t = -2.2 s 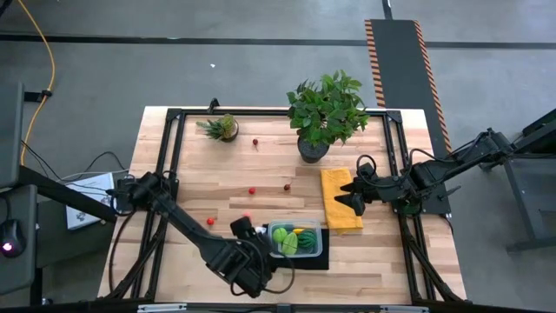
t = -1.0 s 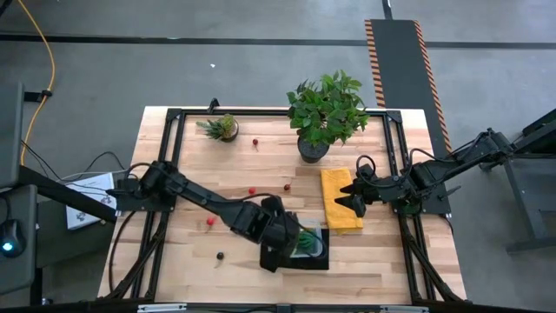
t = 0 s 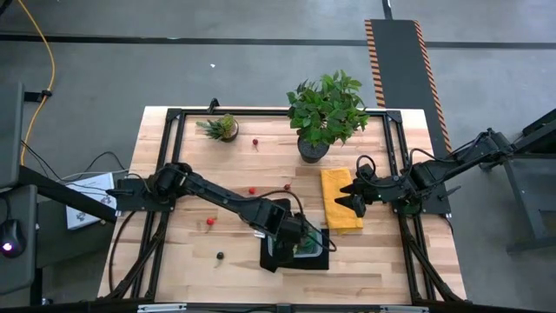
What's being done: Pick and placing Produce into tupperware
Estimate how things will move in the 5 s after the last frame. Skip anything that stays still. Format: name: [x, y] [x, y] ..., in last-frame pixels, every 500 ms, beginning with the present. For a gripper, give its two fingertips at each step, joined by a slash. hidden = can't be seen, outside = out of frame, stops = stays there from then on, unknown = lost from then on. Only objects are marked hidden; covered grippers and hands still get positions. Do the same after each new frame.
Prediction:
robot's left gripper: [290, 227]/[291, 240] [290, 227]/[291, 240] [291, 227]/[292, 241] [291, 226]/[292, 242] [289, 231]/[289, 238] [280, 237]/[280, 238] [298, 229]/[298, 230] [289, 220]/[289, 221] [263, 193]/[263, 194] [228, 182]/[228, 183] [222, 207]/[222, 207]
robot's right gripper: [335, 200]/[339, 191] [335, 200]/[339, 191] [335, 200]/[339, 191] [335, 200]/[339, 191] [334, 199]/[339, 190] [334, 198]/[339, 189] [334, 198]/[339, 189] [334, 198]/[339, 189] [334, 198]/[339, 189] [332, 193]/[338, 186] [332, 187]/[338, 183]

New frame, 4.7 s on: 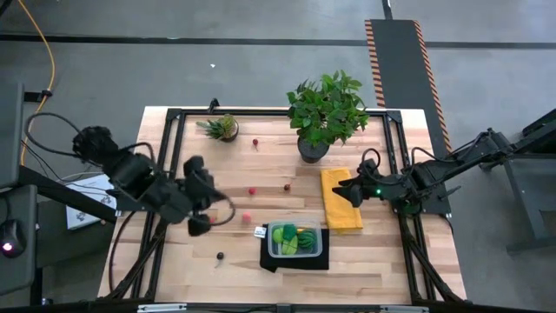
robot's left gripper: [226, 196]/[226, 197] [222, 205]/[222, 206] [233, 200]/[233, 201] [234, 196]/[234, 197] [232, 200]/[232, 200] [238, 206]/[238, 207] [243, 202]/[241, 213] [242, 204]/[240, 217] [244, 209]/[241, 223] stops

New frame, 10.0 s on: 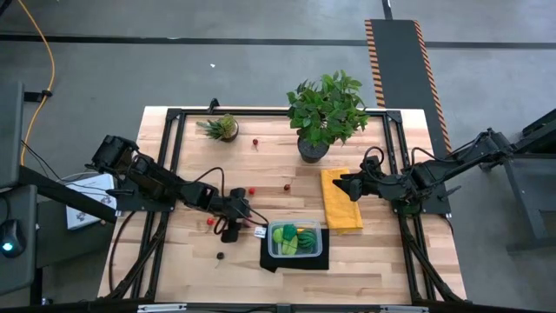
small pink toy fruit: [245, 222] [243, 222] [243, 222] [244, 222] [249, 220] [258, 212] [268, 207] [273, 216] [275, 220] [276, 216] [287, 223]
robot's left gripper: [251, 218]/[249, 227] [248, 218]/[246, 227] [248, 218]/[246, 226] [249, 219]/[248, 226] [256, 217]/[255, 225] [261, 206]/[261, 214] [273, 200]/[273, 208] [279, 214]/[277, 223] [280, 217]/[278, 226] [278, 211]/[277, 221] [288, 219]/[286, 228]

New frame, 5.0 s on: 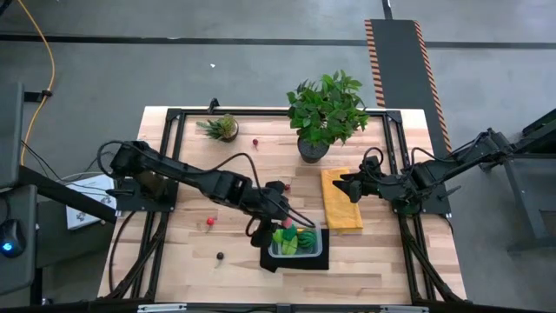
small pink toy fruit: [287, 223] [285, 230] [284, 232] [283, 234] [281, 233] [279, 231] stops
robot's left gripper: [288, 219]/[286, 228] [285, 226]/[283, 235] [284, 229]/[281, 237] [281, 231]/[279, 239] [281, 230]/[279, 239] [281, 228]/[279, 239] [281, 219]/[279, 226] [274, 204]/[274, 204] [252, 188]/[252, 188] [225, 180]/[225, 180] [219, 186]/[219, 186]

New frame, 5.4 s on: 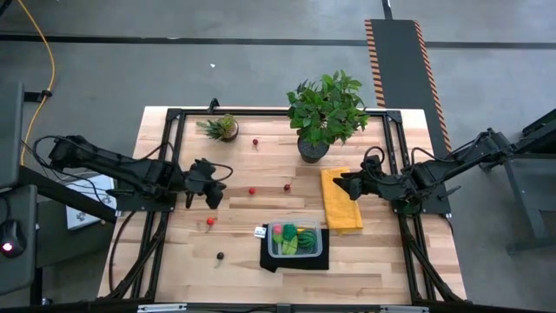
robot's left gripper: [226, 186]/[226, 186] [231, 173]/[231, 173] [229, 139]/[229, 139] [237, 135]/[237, 135] [246, 127]/[246, 127] [249, 130]/[254, 130] [250, 132]/[254, 132] [248, 131]/[252, 132] [251, 134]/[254, 137] [249, 135]/[248, 140] [256, 132]/[253, 136]

